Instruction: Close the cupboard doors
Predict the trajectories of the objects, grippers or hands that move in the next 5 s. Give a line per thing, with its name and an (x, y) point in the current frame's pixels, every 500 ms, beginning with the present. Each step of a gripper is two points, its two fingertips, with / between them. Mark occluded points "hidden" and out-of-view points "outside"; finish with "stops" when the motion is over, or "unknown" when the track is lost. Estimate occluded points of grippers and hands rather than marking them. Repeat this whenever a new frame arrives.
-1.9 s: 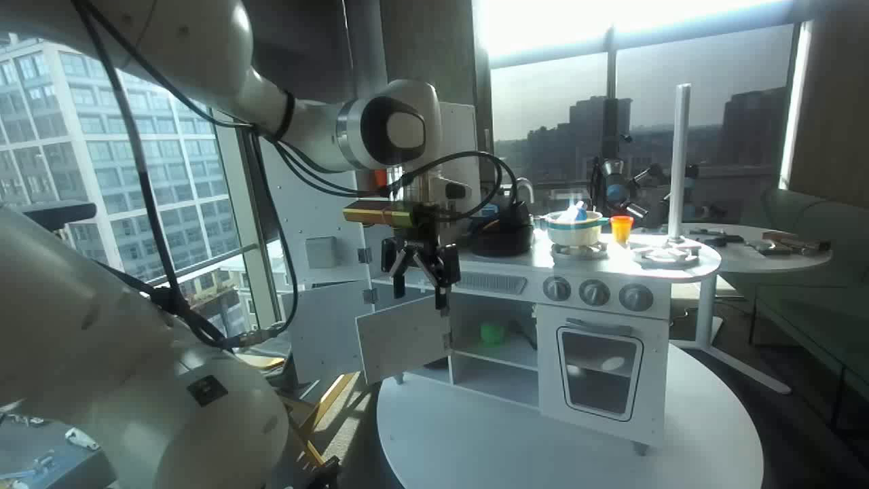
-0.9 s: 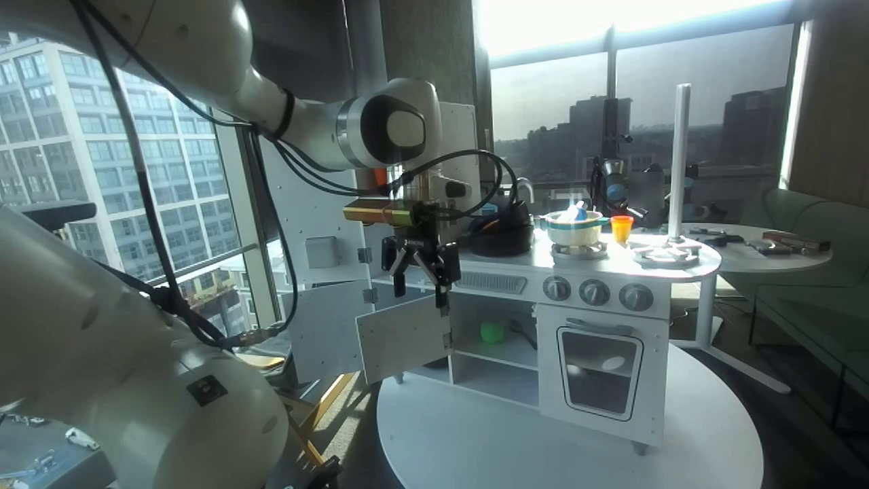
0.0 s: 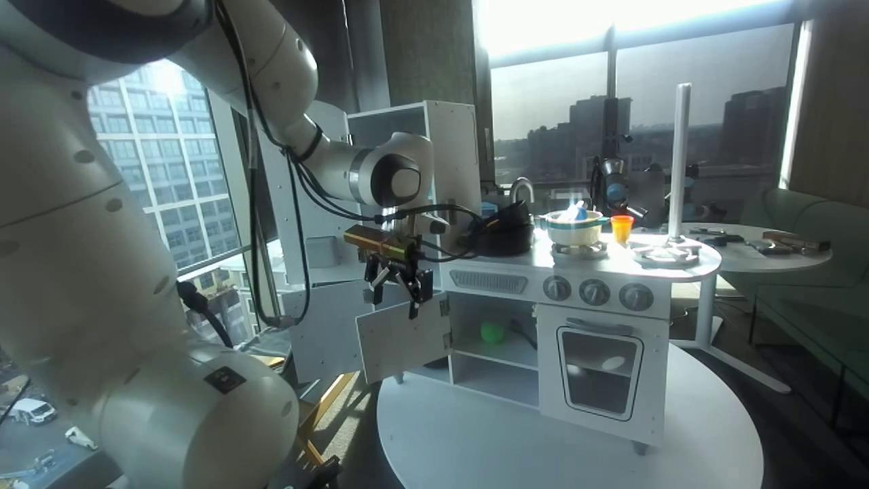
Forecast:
small white cupboard door: (403, 338) (403, 338) (407, 341) (412, 344) (434, 351) (453, 353) (454, 353) (454, 353) (454, 353) (459, 352) (468, 348)
gripper: (413, 318)/(379, 306) (405, 292)/(376, 280) (383, 307)/(354, 296) (385, 324)/(355, 314) (417, 335)/(385, 329) (449, 337)/(419, 334) (394, 330)/(367, 320) (375, 338)/(348, 328) (405, 367)/(378, 358) (446, 364)/(422, 358) (465, 351)/(444, 346)

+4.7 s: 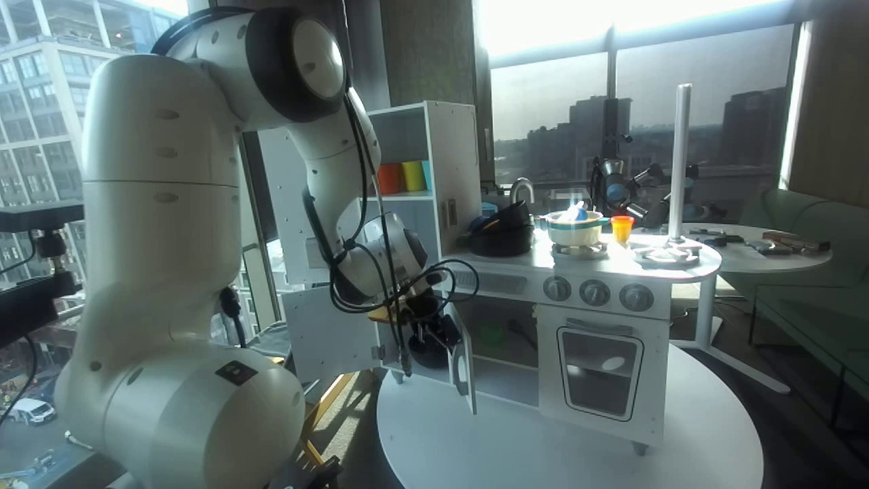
small white cupboard door: (462, 352) (473, 345) (484, 338) (493, 333) stops
gripper: (457, 357)/(435, 352) (475, 342)/(455, 337) (497, 336)/(480, 328) (502, 337)/(488, 326) (464, 326)/(450, 315) (393, 290)/(374, 281) (382, 229)/(360, 224) (381, 174)/(358, 168) (372, 144)/(348, 139) (365, 145)/(342, 140) (336, 115)/(311, 111)

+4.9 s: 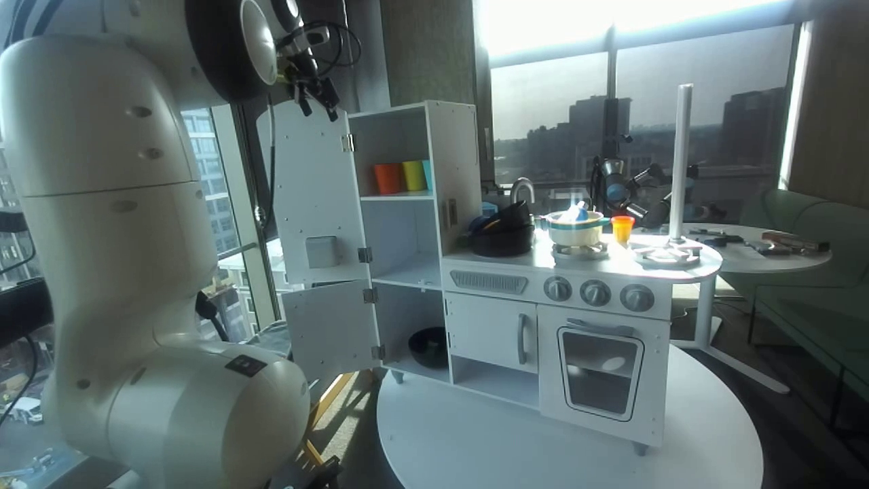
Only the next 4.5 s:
tall arched white fridge door: (314, 194) (316, 193) (319, 191) (319, 191) (316, 192) (316, 192) (315, 192) (312, 193) (334, 193) (380, 190)
short white freezer door: (330, 330) (330, 330) (330, 330) (330, 330) (330, 330) (330, 330) (330, 330) (331, 334) (353, 335) (395, 334)
gripper: (336, 119)/(311, 115) (335, 96)/(311, 93) (313, 90)/(288, 84) (292, 109)/(266, 103) (279, 88)/(250, 83) (283, 90)/(253, 89) (286, 98)/(256, 97) (285, 103)/(256, 103) (293, 107)/(265, 113) (356, 101)/(331, 117)

